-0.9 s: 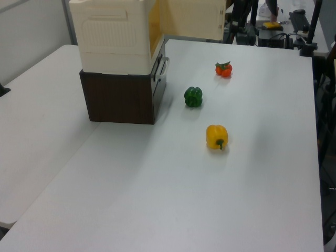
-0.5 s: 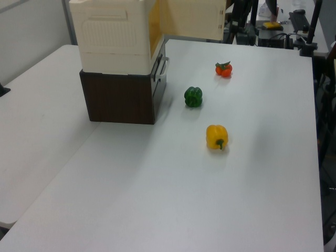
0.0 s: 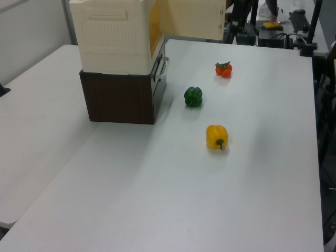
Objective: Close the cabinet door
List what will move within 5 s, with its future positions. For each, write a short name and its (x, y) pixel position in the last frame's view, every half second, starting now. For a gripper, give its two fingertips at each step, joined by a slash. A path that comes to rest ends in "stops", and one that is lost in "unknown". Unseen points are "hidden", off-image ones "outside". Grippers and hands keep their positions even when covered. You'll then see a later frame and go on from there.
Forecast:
cream cabinet door: (193, 16) (193, 16) (193, 16) (193, 16) (193, 16) (192, 17) (188, 19) (175, 23) (162, 25) (156, 26) (155, 26)
black robot gripper: (231, 33)/(233, 34) (234, 31)/(236, 32) (242, 25)/(244, 26) (242, 15)/(244, 16) (224, 6)/(225, 8) (210, 13)/(211, 15) (200, 21)/(202, 23) (185, 28)/(186, 30) (168, 29)/(169, 31) (156, 29)/(158, 32) (159, 30)/(160, 32)

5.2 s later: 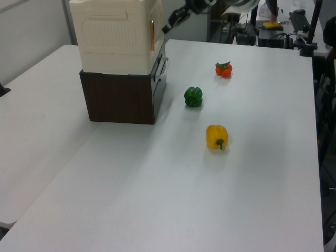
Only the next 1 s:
black robot gripper: (163, 30)/(164, 33) (224, 30)/(226, 31) (245, 30)/(247, 30)

